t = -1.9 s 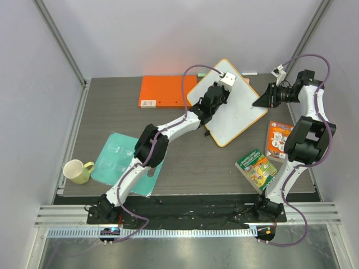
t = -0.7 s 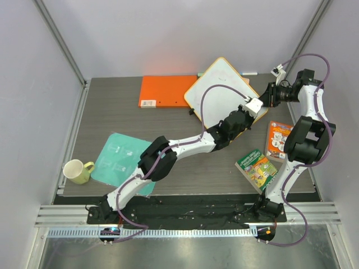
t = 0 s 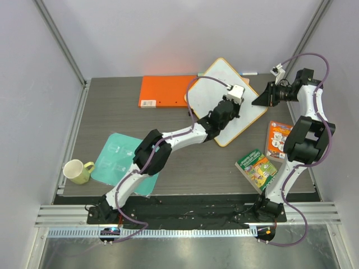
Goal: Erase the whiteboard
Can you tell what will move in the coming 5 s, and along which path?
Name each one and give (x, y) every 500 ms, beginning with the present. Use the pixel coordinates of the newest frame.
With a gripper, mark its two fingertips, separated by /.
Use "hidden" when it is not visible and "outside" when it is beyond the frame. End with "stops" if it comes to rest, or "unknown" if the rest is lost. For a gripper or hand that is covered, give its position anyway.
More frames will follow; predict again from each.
yellow and black eraser: hidden hidden hidden hidden hidden (194, 100) (203, 99) (200, 109) (199, 106) (212, 84) (211, 83)
robot's left gripper: (238, 100)/(239, 100) (234, 103)/(235, 103) (234, 126)/(235, 127) (234, 108)/(235, 108) (215, 102)/(215, 102) (187, 97)/(188, 96) (203, 96)/(204, 96) (196, 106)/(197, 105) (198, 103)/(198, 102) (213, 81)/(214, 80) (212, 81)/(213, 81)

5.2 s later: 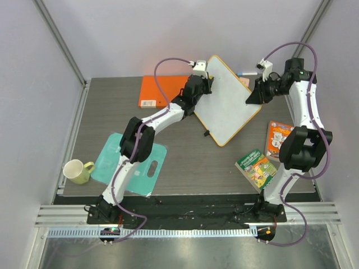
yellow and black eraser: (210, 82) (215, 82) (211, 79) (207, 79) (209, 85) (204, 116) (203, 127) (205, 126) (207, 125) stops
robot's left gripper: (211, 81)/(212, 81) (221, 81)/(222, 81) (211, 75)/(212, 75) (206, 70)/(207, 70) (210, 82)/(210, 82) (205, 114)/(205, 114) (204, 123)/(205, 123) (205, 122)/(206, 122) stops
robot's right gripper: (246, 102)/(248, 101) (245, 102)/(247, 101) (244, 101)/(246, 100) (243, 101)/(245, 100) (243, 101)/(245, 100) (243, 99)/(244, 98) (242, 97)/(243, 96) (243, 99)/(250, 97) (245, 101)/(256, 99) (260, 86)/(276, 84) (261, 84)/(280, 83)

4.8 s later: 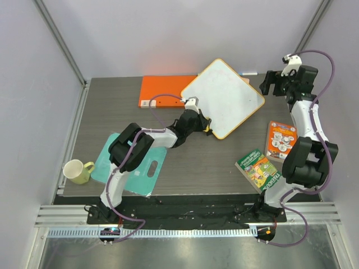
yellow and black eraser: (208, 126) (208, 129) (188, 134) hidden hidden (179, 131) (191, 128) (199, 128) (200, 120) (199, 108) (200, 122)
robot's left gripper: (208, 122)/(209, 122) (207, 125)/(207, 125) (188, 132)/(189, 132) (163, 142)/(182, 143) (166, 135)/(184, 136) (179, 121)/(196, 120) (191, 127)/(204, 118) (199, 125)/(208, 113) (197, 113)/(207, 101) (200, 105)/(208, 93) (198, 119)/(203, 106)
robot's right gripper: (261, 86)/(279, 84) (260, 84)/(279, 82) (256, 93)/(274, 91) (255, 103)/(274, 100) (252, 110)/(270, 107) (221, 128)/(224, 125) (210, 118)/(210, 118) (202, 114)/(202, 114) (205, 110)/(205, 110) (203, 118)/(203, 118) (204, 118)/(204, 118)

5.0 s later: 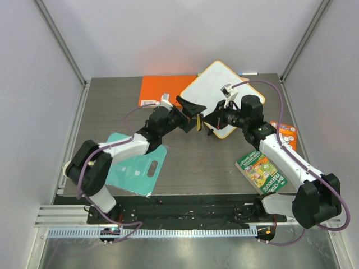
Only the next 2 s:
yellow and black eraser: (200, 122) (196, 114) (222, 143) (231, 161) (227, 167)
robot's left gripper: (199, 119)/(205, 106) (195, 110)/(199, 98) (204, 121)/(212, 109) (186, 118)/(200, 110) (149, 120)/(169, 118)
robot's right gripper: (204, 118)/(204, 118) (204, 118)/(204, 118) (203, 120)/(204, 120) (205, 120)/(207, 119) (223, 116)/(238, 115)

